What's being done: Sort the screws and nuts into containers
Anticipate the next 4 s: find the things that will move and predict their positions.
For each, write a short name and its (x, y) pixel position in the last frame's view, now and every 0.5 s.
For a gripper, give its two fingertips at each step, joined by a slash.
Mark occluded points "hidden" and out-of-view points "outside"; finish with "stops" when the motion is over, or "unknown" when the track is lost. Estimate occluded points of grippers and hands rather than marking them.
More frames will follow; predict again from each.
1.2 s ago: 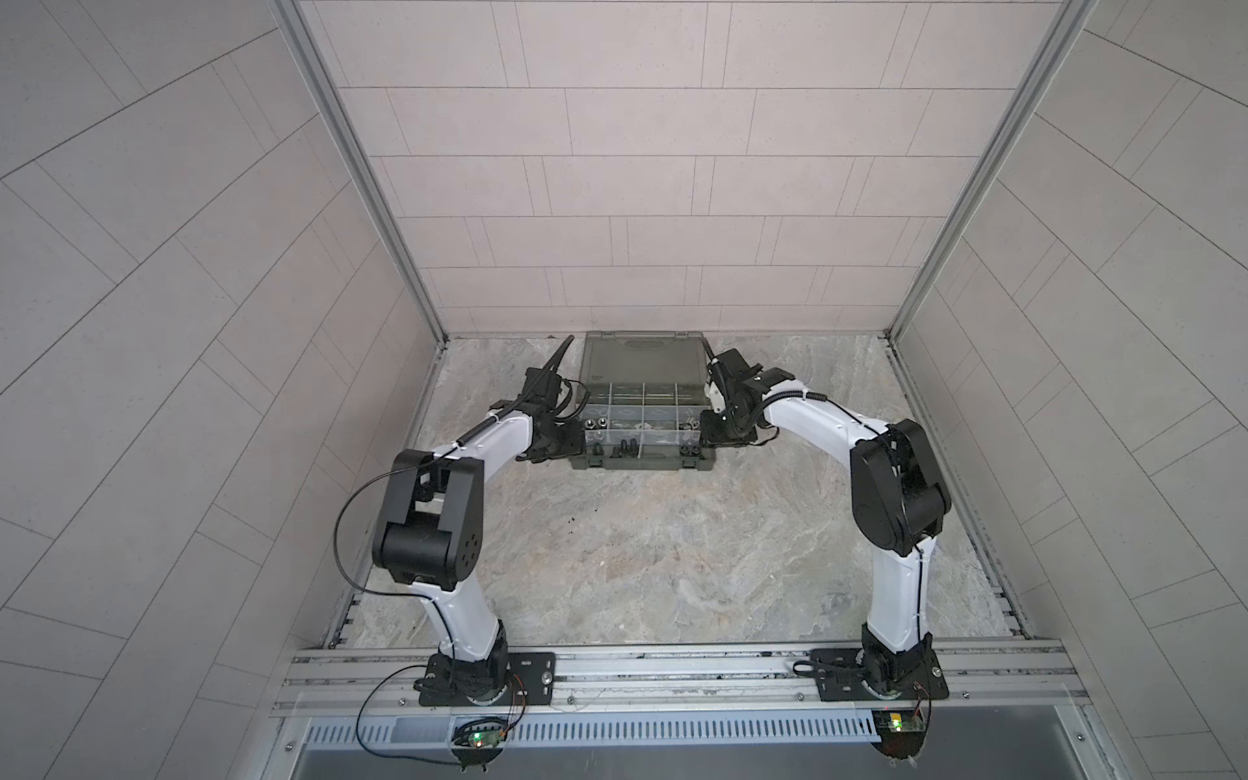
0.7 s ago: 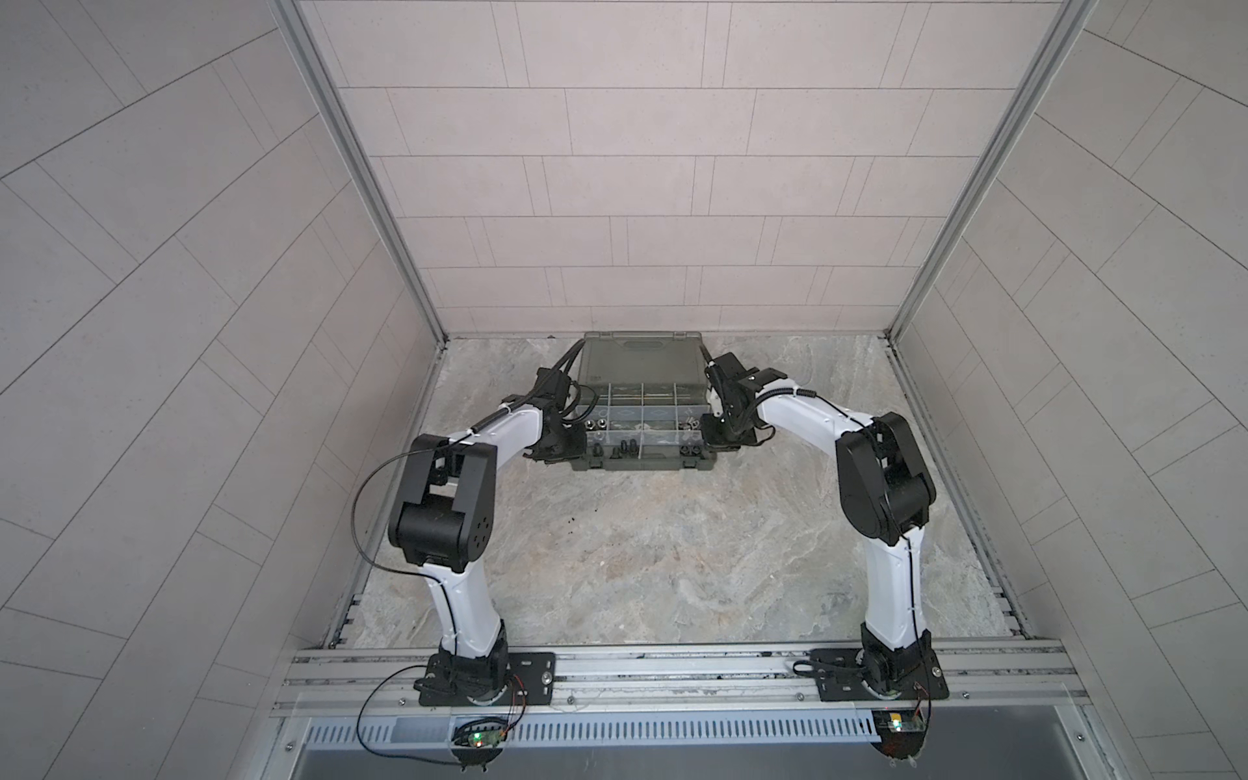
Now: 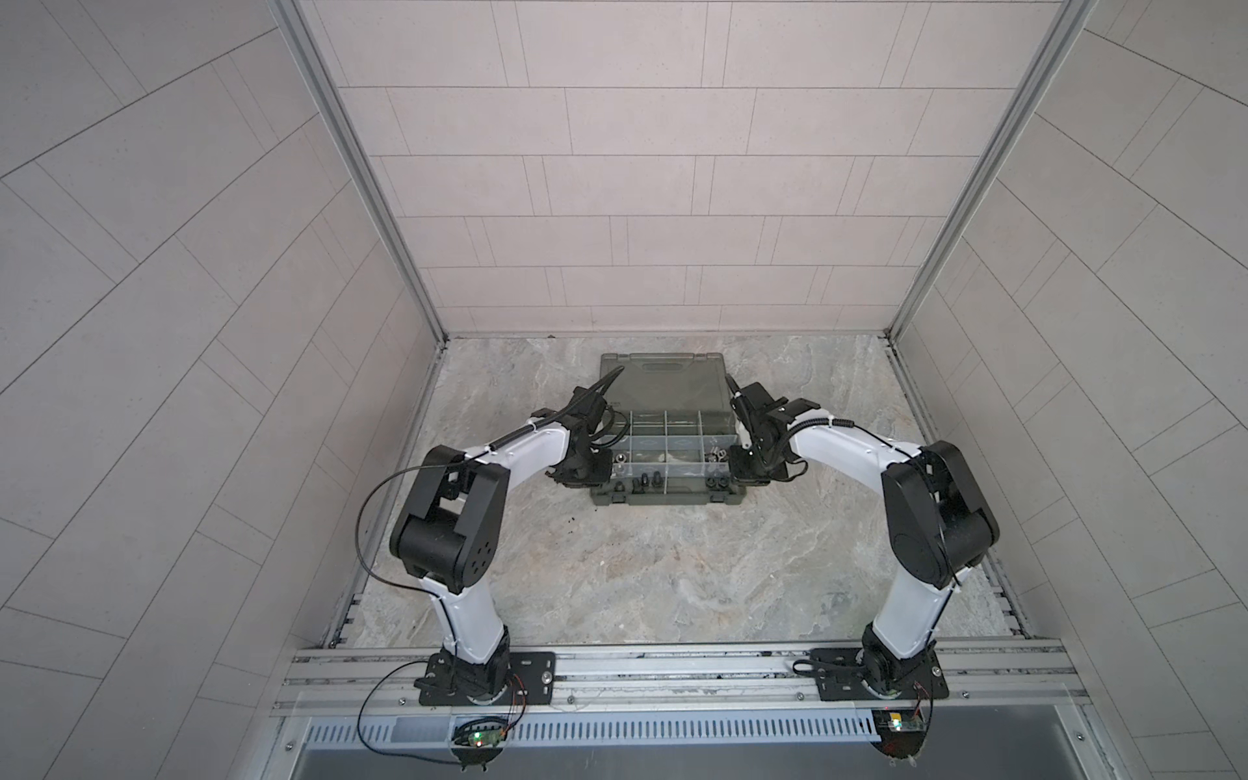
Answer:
grey compartment organizer box: (665, 431) (684, 460) stops
left gripper: (595, 480)/(603, 478) (599, 507)/(606, 505) (544, 468)/(562, 468) (496, 448)/(519, 450) (490, 446)/(513, 447) (493, 443)/(516, 444) stops
right gripper: (735, 476)/(741, 478) (757, 513)/(764, 515) (799, 477)/(815, 477) (833, 443)/(855, 443) (834, 439)/(856, 439) (829, 442)/(852, 442) stops

